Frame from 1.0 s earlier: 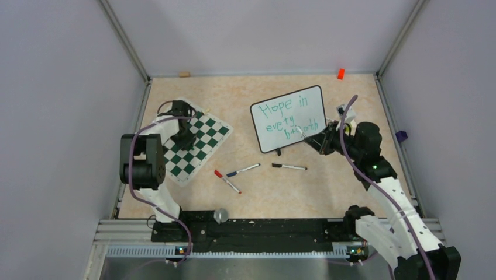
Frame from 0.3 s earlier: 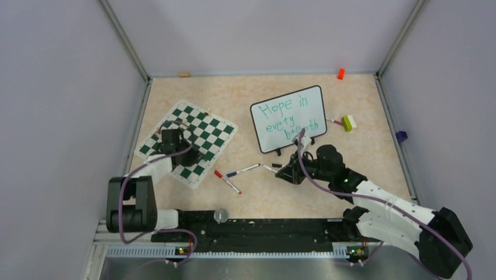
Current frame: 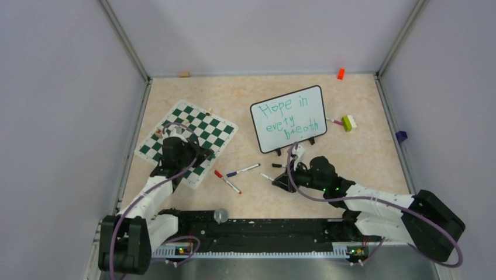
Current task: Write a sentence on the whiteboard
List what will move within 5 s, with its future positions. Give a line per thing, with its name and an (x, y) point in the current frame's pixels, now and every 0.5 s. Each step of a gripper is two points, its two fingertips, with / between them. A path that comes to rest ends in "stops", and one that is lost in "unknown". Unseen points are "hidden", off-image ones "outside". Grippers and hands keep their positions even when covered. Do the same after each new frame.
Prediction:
white marker with green tip: (273, 180) (254, 178) (236, 176) (230, 175) (228, 174) (226, 173) (226, 172) (225, 172) (224, 171) (227, 165) (233, 165)
green marker cap: (212, 155) (214, 157) (216, 158) (216, 159) (216, 161) (215, 162) (215, 162) (215, 162) (215, 162) (218, 158) (225, 157)
robot's left gripper: (212, 152)/(212, 152) (217, 154)/(217, 154) (215, 155)/(215, 155) (214, 155)/(214, 155) (214, 156)/(214, 156) (214, 157)/(214, 157) (214, 158)/(214, 158) (215, 159)/(215, 159) (214, 160)/(214, 160) (220, 157)/(220, 157) (225, 156)/(225, 156)
robot's right gripper: (272, 181)/(273, 180) (254, 181)/(255, 180) (233, 177)/(234, 176) (228, 176)/(229, 175) (227, 175)/(228, 174) (227, 176)/(229, 175) (227, 175)/(228, 174) (227, 176)/(228, 175) (225, 174)/(226, 173) (227, 167)/(229, 166) (231, 165)/(232, 164)

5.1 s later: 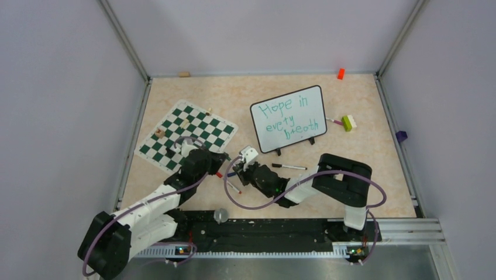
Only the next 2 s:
green marker cap: (227, 157) (228, 155) (224, 157) (232, 153) (240, 150)
robot's left gripper: (228, 156)/(228, 156) (227, 152)/(227, 152) (213, 153)/(222, 148) (201, 145)/(220, 141) (179, 141)/(201, 138)
robot's right gripper: (233, 166)/(234, 165) (225, 164)/(241, 152) (242, 155)/(260, 144) (298, 133)/(317, 134) (334, 149)/(355, 152)

